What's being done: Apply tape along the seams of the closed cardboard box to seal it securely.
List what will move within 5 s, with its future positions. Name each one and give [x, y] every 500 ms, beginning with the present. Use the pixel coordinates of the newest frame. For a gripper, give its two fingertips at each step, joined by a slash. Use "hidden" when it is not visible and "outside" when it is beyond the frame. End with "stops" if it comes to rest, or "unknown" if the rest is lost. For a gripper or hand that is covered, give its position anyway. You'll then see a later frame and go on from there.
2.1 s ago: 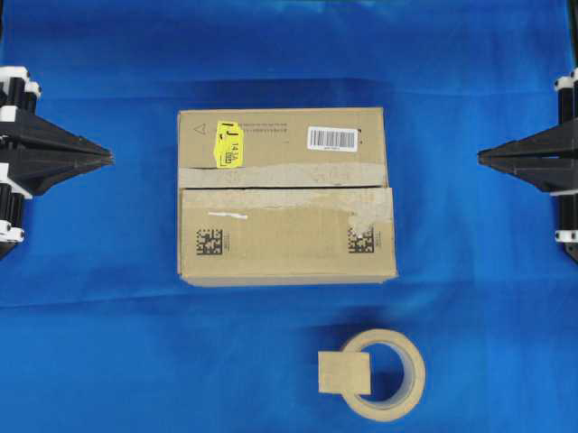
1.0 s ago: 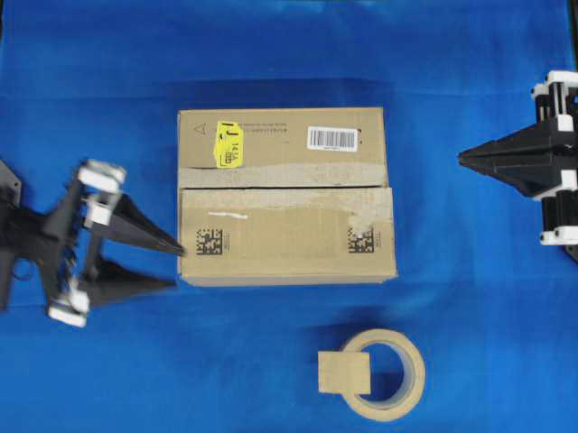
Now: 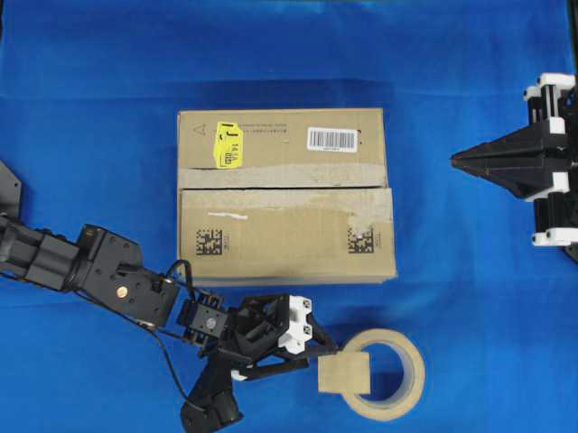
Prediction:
beige piece of tape: [344, 372] [345, 372] [343, 371] [339, 369] [332, 304] [320, 215] [303, 197] [295, 190] [291, 186] stops
robot's left gripper: [338, 353]/[305, 369] [341, 359]/[317, 369] [329, 364]/[326, 365] [332, 368]/[330, 368] [320, 295]/[318, 297] [313, 202]/[311, 204] [289, 187]/[287, 189] [275, 180]/[273, 182] [269, 181]/[267, 183] stops
robot's right gripper: [464, 167]/[463, 158] [460, 169]/[459, 160] [457, 170]/[456, 162] [456, 171]/[455, 162] [447, 174]/[446, 166] [443, 176]/[442, 167] [428, 182]/[428, 174] [415, 185]/[414, 177] [387, 189]/[387, 181] [307, 199]/[309, 155] [295, 201]/[298, 160]

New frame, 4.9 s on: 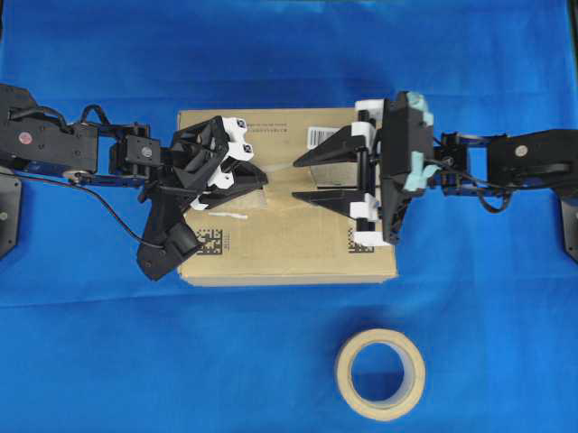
beige piece of tape: [290, 188] [289, 190] [288, 191] [287, 192] [284, 190] [277, 187] stops
robot's left gripper: [268, 183]/[266, 185] [267, 183]/[265, 185] [267, 184]/[265, 185] [279, 174]/[255, 190] [282, 174]/[251, 189] [273, 178]/[241, 191] [270, 179]/[237, 192] [256, 179]/[223, 192] [256, 176]/[225, 191] [265, 167]/[255, 194] [277, 176]/[277, 180]
robot's right gripper: [298, 199]/[301, 158] [287, 205]/[291, 167] [287, 204]/[291, 167] [287, 204]/[291, 167] [287, 203]/[291, 167] [288, 203]/[291, 167] [288, 203]/[291, 167] [288, 202]/[292, 166] [288, 202]/[291, 166] [291, 170]/[292, 155] [276, 165]/[277, 158]

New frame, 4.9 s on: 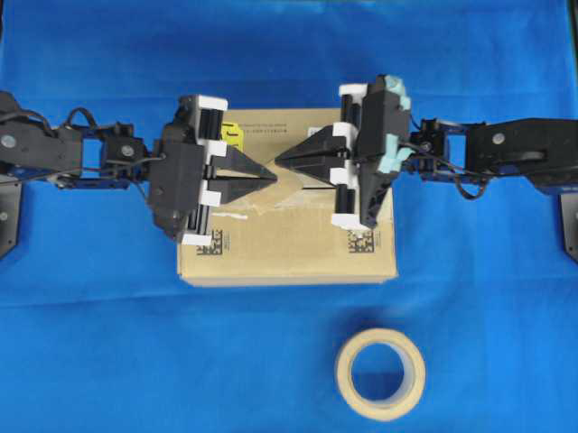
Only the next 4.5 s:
robot's left gripper: [275, 175]/[275, 179] [280, 175]/[280, 178] [275, 179]/[275, 183] [242, 177]/[242, 181] [267, 188]/[266, 192] [274, 195]/[274, 199] [274, 197]/[274, 201] [230, 195]/[230, 199] [210, 176]/[210, 181] [123, 169]/[122, 173]
robot's right gripper: [281, 164]/[282, 158] [265, 168]/[266, 162] [268, 174]/[269, 168] [291, 180]/[292, 174] [285, 174]/[286, 167] [261, 191]/[261, 185] [264, 198]/[265, 192] [295, 216]/[295, 210] [330, 202]/[330, 195] [451, 189]/[450, 181]

